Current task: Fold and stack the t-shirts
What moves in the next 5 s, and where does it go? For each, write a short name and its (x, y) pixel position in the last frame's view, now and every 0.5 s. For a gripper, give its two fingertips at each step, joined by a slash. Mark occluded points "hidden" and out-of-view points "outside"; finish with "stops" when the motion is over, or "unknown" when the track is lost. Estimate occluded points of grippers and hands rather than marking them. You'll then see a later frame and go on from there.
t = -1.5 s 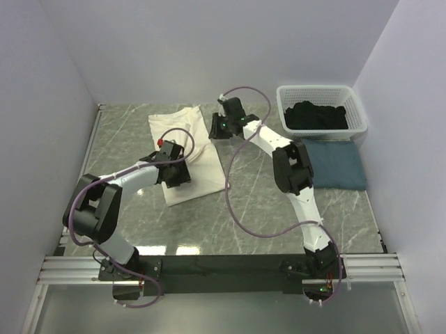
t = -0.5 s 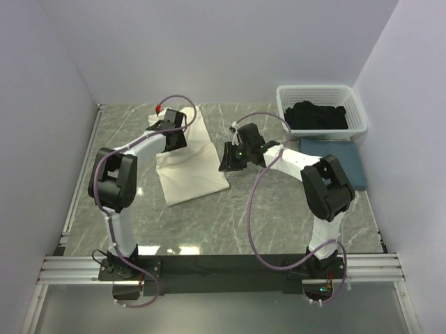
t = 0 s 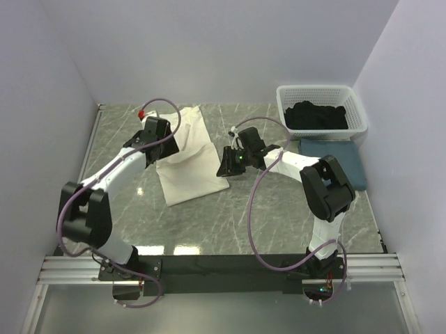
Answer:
white t-shirt: (187, 155) (187, 155) (187, 155) (187, 155) (187, 155) (192, 161) (192, 163) (192, 163) (191, 163) (192, 163) (195, 162)
robot's left gripper: (161, 154)/(175, 148) (173, 170)/(183, 166) (163, 141)/(176, 135) (171, 182)/(181, 177) (172, 196)/(177, 192) (171, 201)/(177, 197) (168, 207)/(175, 203) (163, 205)/(173, 200) (164, 170)/(173, 164) (170, 166)/(180, 161) (158, 171)/(176, 161)
robot's right gripper: (217, 175)/(221, 175) (217, 177)/(221, 177) (215, 177)/(219, 177) (210, 180)/(214, 180) (218, 185)/(221, 186) (224, 196)/(227, 198) (216, 174)/(219, 176) (219, 172)/(222, 173) (212, 151)/(214, 153) (218, 158)/(221, 160) (230, 155)/(238, 159)

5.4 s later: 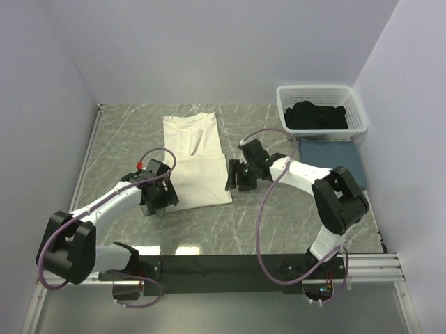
white t-shirt: (195, 162) (195, 162) (195, 162) (195, 162) (195, 162) (196, 163) (201, 170) (207, 187) (205, 183) (205, 178) (205, 175)
robot's left gripper: (157, 211)/(175, 203) (159, 213)/(173, 206) (169, 208)/(173, 206) (173, 207)/(173, 207) (173, 207)/(173, 207) (173, 207)/(173, 207) (174, 203)/(174, 203) (176, 220)/(176, 220) (173, 193)/(173, 193) (172, 175)/(172, 175) (173, 161)/(173, 161)
robot's right gripper: (226, 189)/(239, 189) (224, 197)/(239, 196) (222, 198)/(237, 197) (224, 203)/(237, 201) (224, 202)/(234, 201) (229, 201)/(229, 201) (243, 199)/(243, 199) (247, 212)/(247, 212) (238, 184)/(238, 184) (234, 167)/(234, 167) (232, 152)/(232, 152)

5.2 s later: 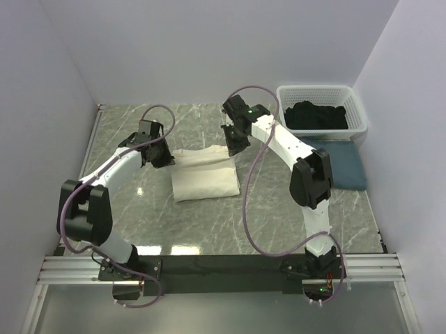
white t-shirt: (204, 174) (205, 173) (205, 172) (206, 170) (206, 169) (205, 168) (205, 164) stops
robot's left gripper: (173, 162)/(173, 162) (175, 158)/(175, 158) (174, 155)/(176, 155) (163, 155)/(177, 150) (173, 159)/(180, 158) (183, 143)/(188, 142) (177, 136)/(186, 132) (178, 168)/(182, 166) (180, 177)/(180, 177) (179, 177)/(180, 177) (178, 172)/(180, 171)
robot's right gripper: (231, 154)/(231, 154) (231, 149)/(231, 149) (230, 149)/(232, 149) (233, 151)/(240, 151) (214, 153)/(220, 152) (221, 143)/(226, 144) (222, 138)/(227, 141) (189, 167)/(192, 168) (190, 179)/(192, 180) (217, 184)/(219, 185) (223, 184)/(225, 185)

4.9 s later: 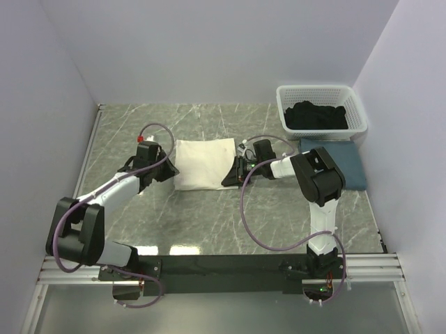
robot's left gripper: (177, 172)/(179, 171) (180, 185)/(180, 185) (174, 143)/(178, 141) (180, 144)/(182, 142) (172, 141)/(179, 135) (141, 144)/(160, 132) (136, 164)/(156, 153) (137, 163)/(156, 152) (140, 162)/(160, 152) (188, 162)/(209, 168) (225, 175)/(240, 190)
robot's right gripper: (223, 184)/(225, 185) (224, 183)/(226, 184) (226, 143)/(229, 145) (227, 138)/(229, 140) (231, 134)/(238, 139) (232, 150)/(245, 153) (226, 162)/(239, 165) (224, 165)/(231, 166) (227, 166)/(230, 166) (245, 168)/(259, 172) (264, 176)/(279, 185)

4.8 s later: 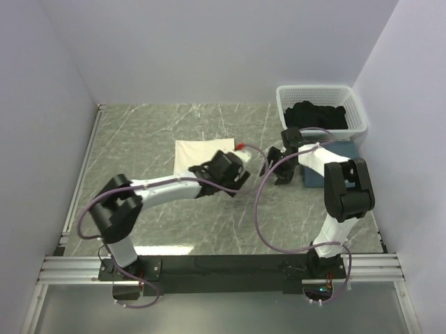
white t-shirt: (206, 165) (206, 165) (206, 165) (205, 164) (205, 164) (211, 167) (225, 171) (264, 170) (303, 166) (323, 162) (336, 157)
robot's left gripper: (217, 170)/(234, 183) (227, 177)/(239, 190) (234, 182)/(234, 182) (231, 179)/(231, 179) (230, 176)/(230, 176) (234, 177)/(234, 177) (216, 168)/(237, 175) (153, 163)/(175, 158) (148, 164)/(170, 158) stops
robot's right gripper: (260, 175)/(275, 183) (265, 176)/(279, 185) (259, 170)/(271, 179) (236, 159)/(245, 171) (215, 163)/(224, 173) (218, 167)/(223, 171) (238, 172)/(239, 172) (285, 170)/(286, 170) (320, 160)/(321, 160) (341, 154)/(342, 155) (356, 151)/(357, 151)

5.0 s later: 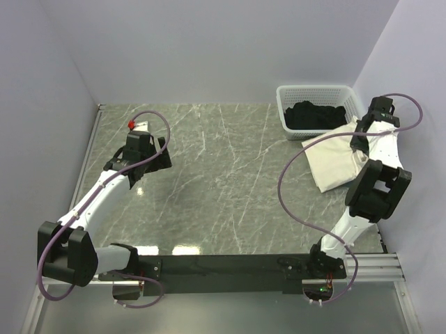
white t-shirt: (336, 157) (338, 158) (342, 161) (344, 162) (346, 162) (348, 162) (348, 162) (345, 163) (339, 164) stops
robot's left gripper: (147, 165)/(169, 160) (148, 167)/(169, 162) (149, 169)/(170, 164) (149, 170)/(170, 165) (149, 169)/(170, 165) (149, 168)/(171, 163) (150, 168)/(171, 163) (150, 168)/(171, 163) (150, 168)/(171, 163) (145, 163)/(168, 157) (89, 161)/(110, 142)
robot's right gripper: (356, 151)/(357, 151) (360, 153)/(361, 153) (363, 159)/(368, 162) (363, 147)/(377, 150) (310, 147)/(326, 148) (309, 166)/(324, 163) (317, 172)/(325, 170) (319, 170)/(319, 170) (303, 172)/(312, 168) (305, 127)/(330, 131) (342, 152)/(369, 165)

